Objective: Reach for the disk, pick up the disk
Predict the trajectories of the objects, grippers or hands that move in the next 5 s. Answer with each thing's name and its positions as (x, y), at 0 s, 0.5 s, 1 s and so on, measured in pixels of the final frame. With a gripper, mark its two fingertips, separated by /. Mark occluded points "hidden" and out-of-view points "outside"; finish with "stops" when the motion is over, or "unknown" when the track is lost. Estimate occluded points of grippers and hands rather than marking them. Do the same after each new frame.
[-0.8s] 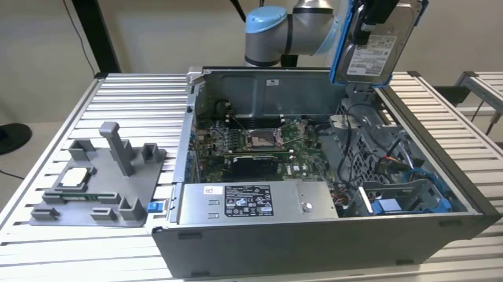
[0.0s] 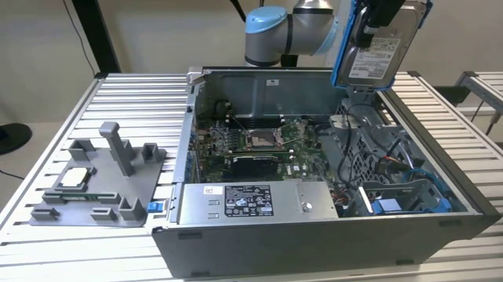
hard disk in blue caddy: (378, 42) (379, 43) (381, 44) (382, 45) (383, 47) (386, 49) (390, 53) (394, 57) (399, 62) (404, 68) (409, 75)
black robot gripper: (362, 46)/(362, 38) (363, 48)/(363, 39) (364, 49)/(364, 40) (366, 50)/(365, 41) (367, 52)/(366, 43) (370, 55)/(368, 45) (374, 59)/(372, 49) (377, 63)/(376, 53) (381, 69)/(379, 58) (385, 75)/(383, 64) (389, 83)/(387, 72)

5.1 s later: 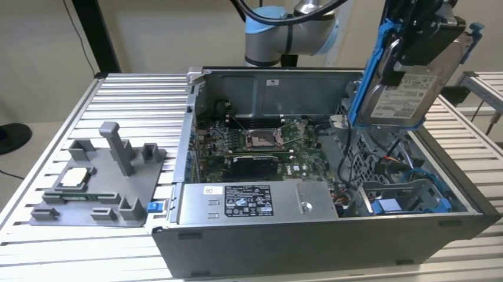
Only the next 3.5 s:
hard disk in blue caddy: (410, 76) (415, 83) (419, 90) (425, 98) (430, 105) (436, 112) (442, 118) (445, 122)
black robot gripper: (390, 85)/(387, 74) (393, 92)/(390, 81) (397, 101)/(394, 89) (402, 110)/(398, 97) (407, 119)/(403, 106) (412, 126)/(408, 113) (417, 134)/(412, 120) (421, 137)/(416, 123)

